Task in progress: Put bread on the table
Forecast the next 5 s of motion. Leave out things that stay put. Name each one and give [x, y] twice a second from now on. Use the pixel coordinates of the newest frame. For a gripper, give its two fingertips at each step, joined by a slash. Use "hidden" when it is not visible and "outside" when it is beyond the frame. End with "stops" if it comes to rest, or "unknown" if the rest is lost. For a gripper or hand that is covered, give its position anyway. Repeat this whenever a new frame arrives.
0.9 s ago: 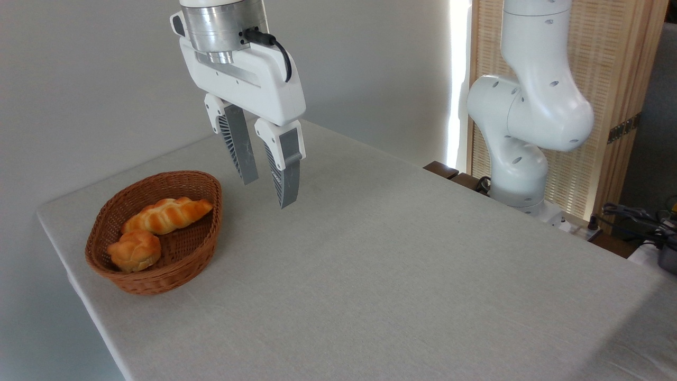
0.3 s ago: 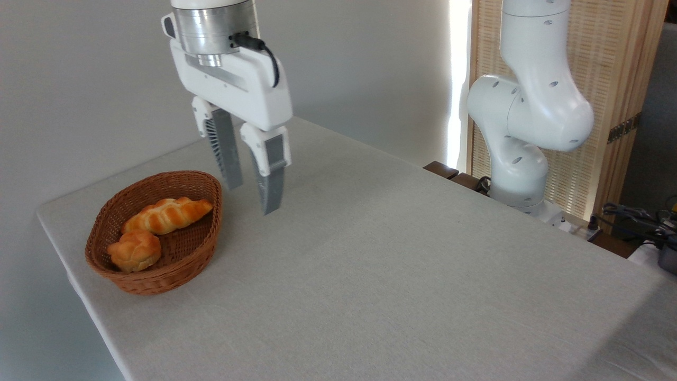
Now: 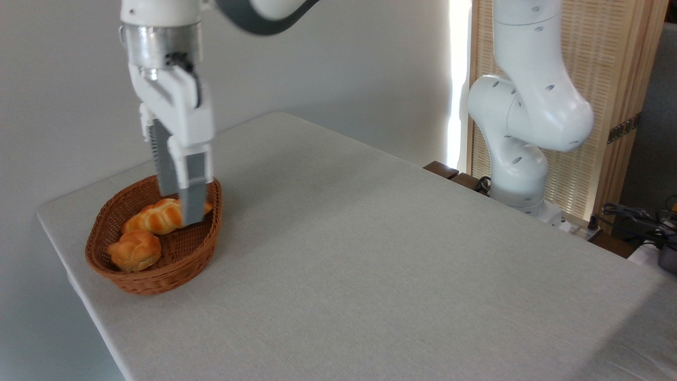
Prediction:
round bread roll: [135, 252] [135, 252] [135, 252] [135, 253] [134, 251] [181, 224] [226, 225] [268, 243] [303, 258] stops
robot gripper: [169, 194]/[193, 223] [144, 217]/[150, 247] [136, 232]/[136, 258] [141, 240]/[141, 262] [143, 240]/[142, 260] [188, 210]/[189, 227] [230, 204]/[229, 223] [268, 214]/[265, 238] [295, 219]/[293, 248] [276, 206]/[288, 233] [256, 192]/[282, 219]

